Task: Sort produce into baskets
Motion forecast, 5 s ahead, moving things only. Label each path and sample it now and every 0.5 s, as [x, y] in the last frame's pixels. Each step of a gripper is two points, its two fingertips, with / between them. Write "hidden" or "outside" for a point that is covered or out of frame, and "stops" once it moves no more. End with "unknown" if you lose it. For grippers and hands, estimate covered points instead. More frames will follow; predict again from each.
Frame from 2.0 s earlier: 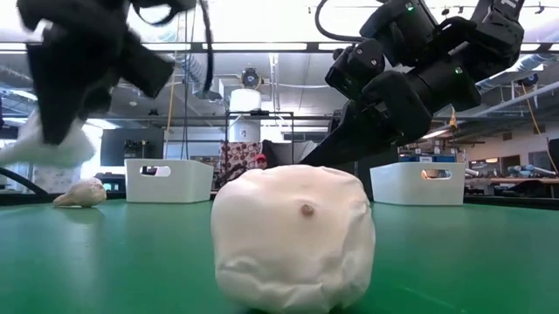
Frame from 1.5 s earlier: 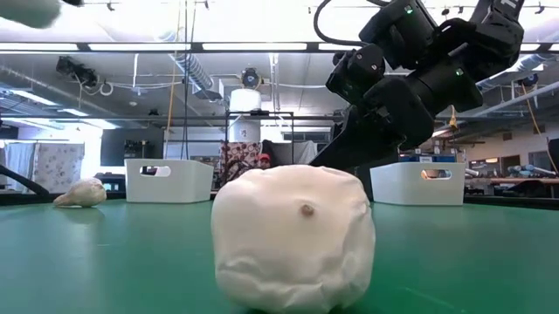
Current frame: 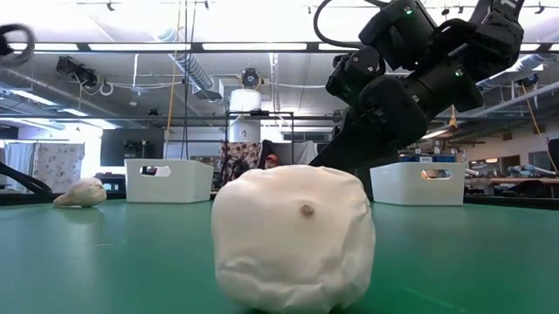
garlic bulb: [83, 194] [83, 194] [83, 194] [83, 194] [106, 181] [80, 118] hidden hidden hidden hidden hidden
robot's left gripper: outside outside/[6, 98] [79, 152]/[85, 170] [82, 189]/[78, 207] [103, 190]/[107, 199] [107, 125]/[109, 126] outside outside outside outside [48, 63]/[43, 31]
robot's right gripper: [306, 174]/[304, 177] [304, 172]/[303, 176] [305, 172]/[303, 176] [306, 175]/[303, 177] [307, 175]/[304, 177] [304, 174]/[304, 177] [305, 169]/[309, 173] [302, 168]/[309, 177] [294, 168]/[299, 167] [294, 184]/[295, 188] [271, 193]/[276, 196]

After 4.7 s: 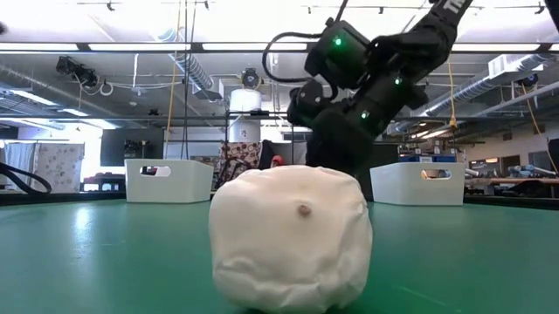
robot's left gripper: outside [86, 77]/[90, 51] [130, 123]/[146, 107] [154, 113]/[176, 98] [180, 103]/[202, 88] [189, 110]/[210, 89] [216, 157]/[238, 150] [252, 215]/[277, 216] [227, 162]/[234, 153] outside outside
robot's right gripper: [288, 204]/[290, 206] [267, 188]/[270, 189] [248, 160]/[248, 160] [266, 148]/[268, 153] [279, 186]/[284, 187] [281, 214]/[283, 213] [285, 207]/[287, 206] [313, 178]/[315, 175] [317, 188]/[318, 184] [312, 186]/[313, 185] [315, 188]/[315, 188]

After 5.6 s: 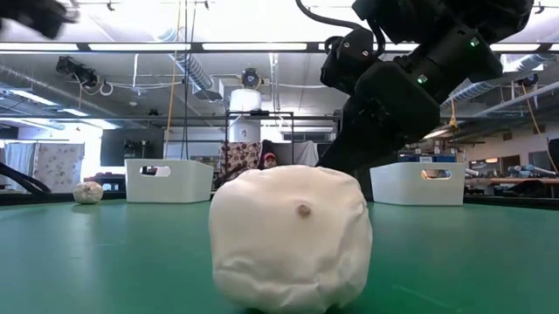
garlic bulb: [87, 193] [87, 193] [87, 193] [87, 186] [86, 176] hidden hidden hidden hidden hidden hidden
robot's left gripper: outside [91, 123]/[103, 132] [87, 166]/[101, 176] [81, 188]/[103, 202] [85, 194]/[97, 200] [82, 149]/[92, 149] outside outside outside outside [98, 1]/outside
robot's right gripper: [310, 183]/[311, 183] [304, 181]/[305, 183] [328, 202]/[326, 201] [337, 211]/[335, 209] [339, 212]/[337, 211] [341, 212]/[339, 212] [345, 212]/[342, 212] [333, 202]/[332, 203] [332, 195]/[327, 196] [350, 174]/[322, 180] [431, 112]/[345, 145]

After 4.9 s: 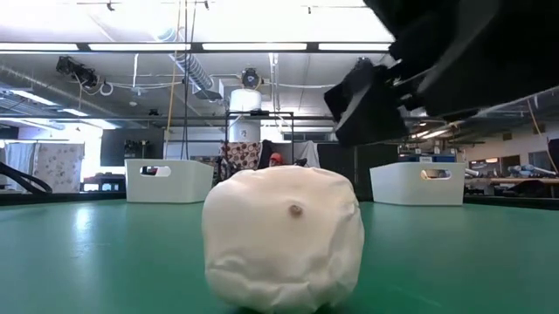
wrinkled white vegetable: [283, 238] [278, 237] [216, 235] [163, 233] [141, 231] [110, 226] hidden hidden hidden hidden hidden
robot's left gripper: outside [138, 82]/[112, 4] [115, 95]/outside [113, 186]/[36, 28] [172, 263]/[185, 235] [149, 274]/[153, 268] [68, 93]/[67, 75] outside outside [45, 73]/[48, 59] [197, 55]/[204, 48]
robot's right gripper: [418, 109]/[343, 141] [430, 93]/[302, 147] [342, 259]/[231, 254] [246, 247]/[222, 245] [224, 246]/[223, 246] [231, 259]/[216, 257] [305, 307]/[277, 293] [251, 250]/[242, 259] [259, 208]/[249, 221] [313, 83]/[307, 96] [389, 58]/[385, 73]

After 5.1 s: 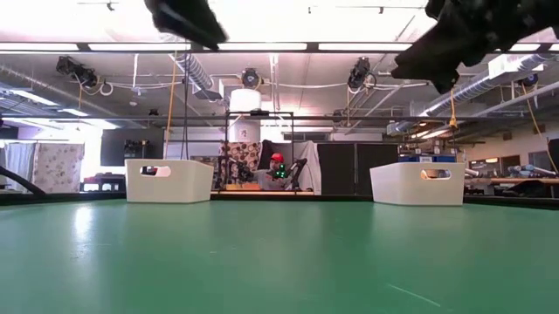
robot's left gripper: [219, 52]/[225, 44] [263, 78]/[272, 69] [229, 90]/[235, 81] [184, 115]/[183, 105] [170, 119]/[167, 110] [159, 121]/[154, 110] [157, 103]/[150, 92] [153, 92]/[145, 80] [147, 87]/[145, 84] [144, 80]/[144, 80] [144, 83]/[143, 83]
robot's right gripper: [394, 63]/[391, 76] [411, 61]/[410, 62] [426, 90]/[426, 90] [424, 91]/[424, 92] [419, 95]/[419, 95] [419, 95]/[418, 96] [418, 95]/[418, 95] [422, 82]/[422, 83] [438, 69]/[438, 69] [443, 63]/[443, 63] [445, 56]/[444, 57]

